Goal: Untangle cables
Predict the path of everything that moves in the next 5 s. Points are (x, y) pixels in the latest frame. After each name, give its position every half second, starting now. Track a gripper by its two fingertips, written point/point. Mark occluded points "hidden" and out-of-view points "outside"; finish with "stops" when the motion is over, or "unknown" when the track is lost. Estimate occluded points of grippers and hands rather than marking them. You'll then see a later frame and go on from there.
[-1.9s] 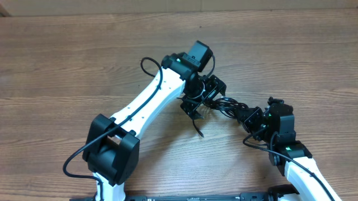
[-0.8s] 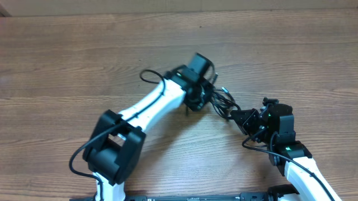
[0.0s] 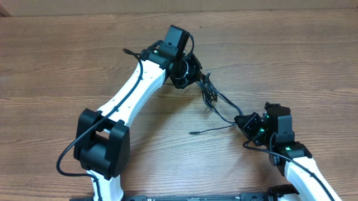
tangled black cables: (215, 103) (209, 101) (202, 99) (202, 98) (209, 96) (218, 96) (213, 94) (204, 90) (188, 90) (184, 94) (184, 94)
robot's left gripper: (199, 77)/(199, 77) (191, 73)/(191, 73) (183, 65)/(184, 65) (183, 63)/(183, 63) (194, 67)/(194, 67) (205, 71)/(205, 71) (209, 69)/(209, 69) (193, 53)/(193, 53) (159, 48)/(159, 48) (170, 58)/(170, 58) (179, 64)/(180, 61)
robot's right gripper: (237, 119)/(237, 119) (243, 111)/(243, 111) (245, 105)/(249, 110) (226, 107)/(235, 116) (206, 106)/(218, 106) (206, 97)/(221, 94) (205, 99)/(206, 99) (197, 124)/(197, 124) (197, 128)/(197, 128) (190, 123)/(190, 123) (185, 125)/(193, 120)

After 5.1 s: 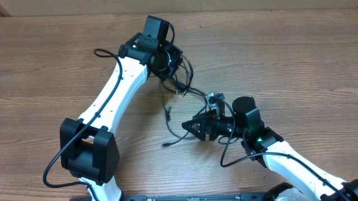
tangled black cables: (183, 94) (185, 89) (185, 89) (186, 88) (186, 88) (189, 87) (190, 86) (190, 85) (190, 86) (187, 90) (181, 95)
robot's left gripper: (177, 67)/(180, 63) (165, 81)/(181, 65) (149, 78)/(160, 71) (161, 90)/(173, 83) (182, 74)/(182, 74) (179, 50)/(184, 46) (170, 72)/(190, 56) (162, 72)/(181, 64) (168, 77)/(177, 74) (166, 83)/(166, 83) (159, 72)/(159, 72)
robot's right gripper: (184, 124)/(193, 118) (184, 123)/(199, 116) (192, 120)/(212, 117) (193, 120)/(213, 116) (193, 120)/(213, 116) (193, 120)/(213, 116) (194, 119)/(214, 116) (194, 119)/(214, 116) (194, 119)/(214, 116) (193, 116)/(213, 114) (190, 117)/(208, 117)

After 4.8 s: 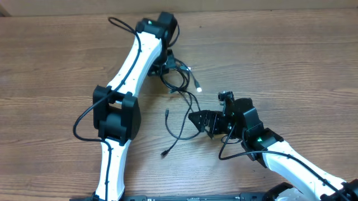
tangled black cables: (181, 94) (181, 97) (185, 100) (184, 103) (176, 104) (176, 104) (176, 104) (176, 102) (186, 99) (188, 97) (189, 95)
robot's left gripper: (160, 74)/(160, 74) (165, 78)/(165, 78) (171, 78)/(173, 76) (172, 75)/(180, 69) (160, 77)/(176, 66) (168, 78)/(185, 75) (171, 90)/(188, 90) (183, 93)/(183, 93) (186, 76)/(186, 76) (188, 73)/(188, 73) (189, 72)/(189, 72)
robot's right gripper: (191, 116)/(209, 116) (192, 115)/(210, 116) (193, 114)/(212, 115) (187, 116)/(205, 109) (189, 118)/(207, 111) (190, 123)/(209, 116) stops

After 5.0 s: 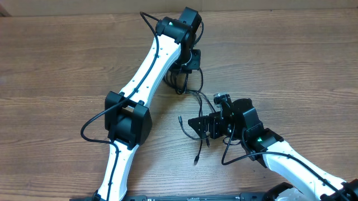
tangled black cables: (189, 95) (192, 94) (196, 92) (193, 96) (192, 97) (192, 97) (192, 96) (192, 95) (191, 89) (189, 83) (191, 83)
robot's left gripper: (189, 72)/(189, 72) (193, 70)/(193, 70) (197, 67)/(197, 67) (196, 78)/(196, 78) (193, 80)/(197, 81) (188, 76)/(199, 79) (194, 77)/(206, 81) (201, 81)/(201, 81) (195, 66)/(195, 66) (191, 54)/(191, 54) (193, 55)/(193, 55)
robot's right gripper: (190, 122)/(209, 116) (190, 121)/(209, 116) (190, 121)/(209, 116) (190, 121)/(209, 116) (190, 121)/(209, 116) (190, 121)/(209, 116) (190, 121)/(209, 116) (189, 122)/(207, 117) (182, 130)/(194, 120) (180, 118)/(190, 111) (199, 84)/(202, 103)

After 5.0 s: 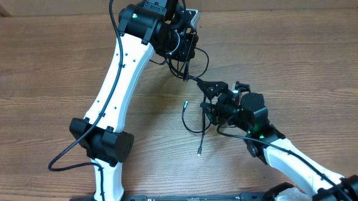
tangled black cables: (191, 83) (191, 83) (190, 83) (194, 86) (197, 89) (199, 90) (199, 90) (199, 89) (198, 89) (198, 89) (192, 88)
robot's left gripper: (193, 55)/(193, 55) (192, 55)/(192, 55) (193, 59)/(193, 59) (198, 64)/(198, 64) (201, 65)/(201, 65) (203, 67)/(203, 67) (204, 65)/(205, 65) (204, 67)/(204, 67) (201, 66)/(201, 66) (204, 66)/(204, 66) (195, 63)/(195, 63)
robot's right gripper: (199, 84)/(202, 103) (196, 91)/(201, 103) (214, 81)/(221, 94) (219, 75)/(224, 86) (219, 74)/(221, 82) (218, 73)/(220, 79) (215, 78)/(217, 87) (218, 75)/(218, 75) (210, 85)/(214, 88) (198, 95)/(205, 94) (201, 101)/(201, 101)

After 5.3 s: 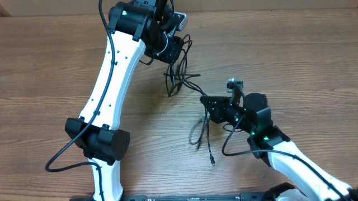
tangled black cables: (187, 87) (194, 84) (199, 78) (206, 84) (208, 89) (210, 91) (214, 91) (215, 90) (216, 93) (218, 97) (218, 97)
robot's left gripper: (177, 58)/(177, 58) (161, 53)/(161, 53) (149, 50)/(149, 50) (130, 51)/(159, 47) (157, 56)/(185, 48) (171, 61)/(198, 53) (192, 72)/(216, 71) (209, 90)/(232, 78) (222, 105)/(242, 85) (211, 102)/(232, 82) (198, 91)/(222, 79)
robot's right gripper: (203, 98)/(203, 98) (243, 94)/(243, 94) (272, 94)/(272, 94) (281, 97)/(281, 97) (262, 90)/(262, 90) (245, 84)/(245, 84) (254, 59)/(254, 59) (260, 48)/(260, 48) (260, 48)/(260, 48) (265, 54)/(266, 54) (263, 67)/(265, 68)

